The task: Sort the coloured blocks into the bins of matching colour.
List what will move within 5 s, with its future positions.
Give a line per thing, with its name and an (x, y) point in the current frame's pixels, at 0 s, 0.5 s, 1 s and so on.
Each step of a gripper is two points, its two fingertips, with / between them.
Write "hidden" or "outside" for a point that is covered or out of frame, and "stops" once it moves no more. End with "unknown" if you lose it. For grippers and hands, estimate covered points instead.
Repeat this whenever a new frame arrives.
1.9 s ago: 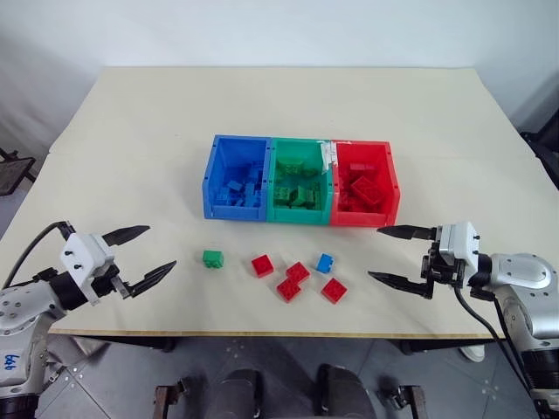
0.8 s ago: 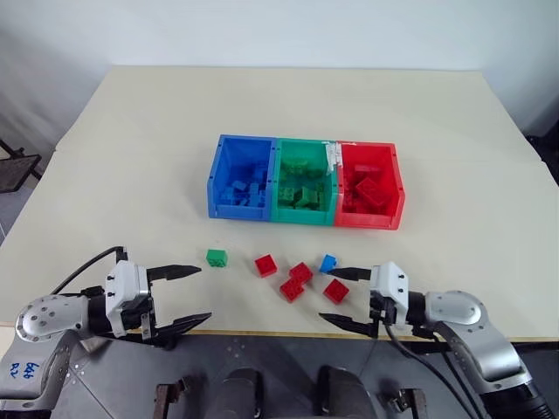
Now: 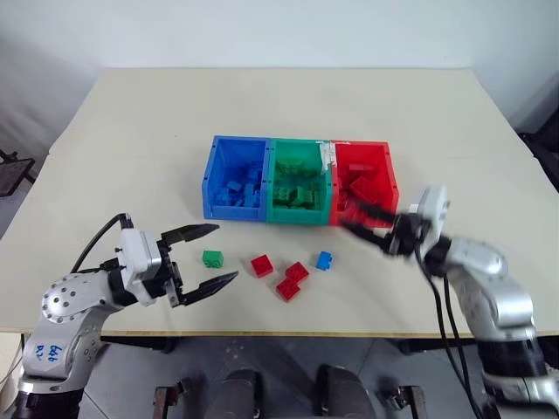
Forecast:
red block: (349, 212) (349, 203) (348, 204) (346, 205) (342, 205) hidden hidden (335, 203) (333, 203) (332, 203) hidden
blue block: (324, 260) (324, 261) (323, 261) (321, 260) (316, 261) (236, 190) (231, 188) (232, 192) stops
red block: (297, 272) (297, 274) (296, 274) (295, 273) (292, 274) (287, 275) (287, 276) (286, 274) (285, 274) (280, 275) (302, 234)
red block: (287, 289) (287, 291) (286, 290) (286, 290) (282, 290) (278, 292) (278, 293) (277, 292) (276, 292) (267, 297) (261, 302)
red block: (261, 265) (261, 267) (260, 267) (259, 266) (255, 268) (250, 269) stops
green block: (212, 258) (211, 260) (210, 260) (210, 260) (205, 262) (199, 265) stops
left gripper: (220, 226)/(238, 272) (215, 232)/(236, 271) (199, 244)/(219, 283) (183, 255)/(203, 294) (188, 258)/(208, 297) (156, 251)/(187, 282) (164, 251)/(193, 283) (206, 242)/(223, 282) (196, 264)/(212, 306) (191, 269)/(208, 311) (204, 254)/(222, 296)
right gripper: (355, 203)/(341, 223) (376, 156)/(348, 178) (353, 199)/(337, 228) (330, 243)/(326, 278) (313, 251)/(310, 273) (238, 181)/(226, 200) (247, 175)/(231, 208) (355, 213)/(347, 252) (312, 243)/(320, 283) (285, 259)/(293, 285) (306, 226)/(307, 245)

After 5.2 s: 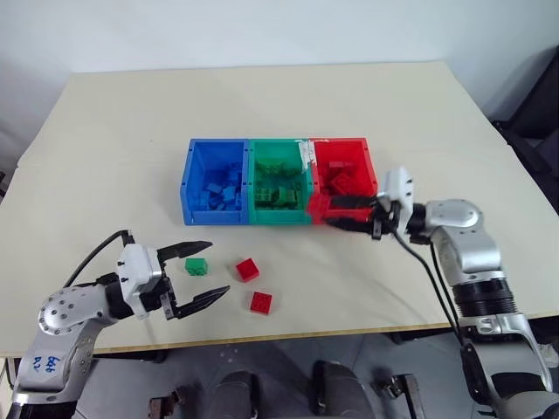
red block: hidden (331, 203) (337, 204) (341, 204) (344, 205) (347, 206) (350, 206) (352, 207) (345, 205) stops
blue block: (228, 193) (228, 193) (235, 192) (239, 191) (242, 190) hidden hidden hidden hidden hidden hidden
red block: (318, 206) (346, 179) (344, 171) (345, 167) (349, 167) (351, 167) (355, 168) (356, 168) (349, 168) stops
red block: (260, 303) (261, 303) (265, 302) (268, 299) (274, 288) (297, 253) (332, 192) (360, 150) (358, 184) (353, 191) (355, 191)
red block: (247, 270) (247, 270) (252, 269) (255, 267) (257, 263) (259, 262) (262, 261) (263, 261) (257, 263) stops
green block: (196, 266) (197, 266) (201, 264) (205, 263) (208, 261) hidden hidden hidden hidden hidden hidden
left gripper: (213, 244)/(231, 286) (225, 228)/(244, 269) (208, 251)/(221, 295) (204, 274)/(210, 321) (259, 278)/(263, 323) (292, 246)/(297, 276) (326, 188)/(334, 209) (351, 146)/(362, 165) (338, 168)/(350, 206) (297, 194)/(305, 235) (281, 217)/(289, 255)
right gripper: (323, 200)/(321, 219) (375, 147)/(355, 169) (370, 198)/(359, 237) (362, 256)/(365, 304) (351, 270)/(353, 320) (371, 259)/(363, 304) (408, 233)/(383, 267) (435, 212)/(396, 238) (420, 206)/(382, 235) (395, 217)/(369, 254) (382, 236)/(366, 276)

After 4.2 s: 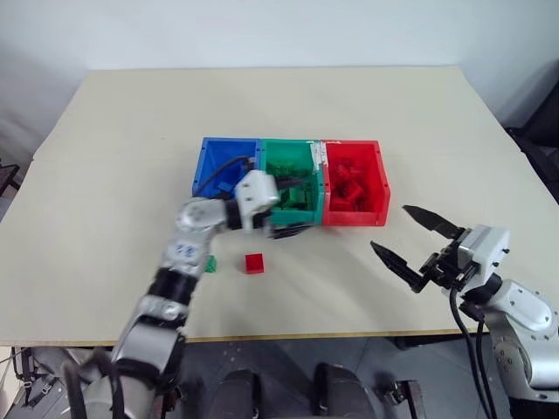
red block: (341, 205) (343, 205) (344, 206) (346, 206) stops
red block: (343, 168) (345, 168) (347, 169) (349, 169) (355, 170) hidden hidden (352, 170) stops
red block: (352, 190) (354, 191) (356, 192) (358, 192) (364, 194) stops
red block: (254, 264) (255, 263) (257, 263) (258, 262) (302, 218) (344, 186) (351, 186) (347, 188) stops
green block: (206, 263) hidden hidden hidden (216, 258) hidden hidden (211, 259) (210, 260) (210, 258) (263, 206)
left gripper: (307, 180)/(315, 223) (291, 203)/(299, 243) (275, 226)/(282, 263) (263, 247)/(269, 277) (306, 208)/(313, 230) (358, 164)/(372, 195) (306, 183)/(324, 219) (194, 229)/(213, 265) (177, 242)/(195, 279) (211, 247)/(219, 268) (274, 201)/(281, 214)
right gripper: (402, 206)/(370, 241) (390, 225)/(368, 263) (377, 243)/(365, 285) (370, 260)/(365, 304) (412, 245)/(389, 280) (437, 243)/(401, 272) (405, 249)/(380, 284) (352, 249)/(348, 294) (341, 250)/(344, 298) (360, 253)/(358, 299) (392, 236)/(374, 272)

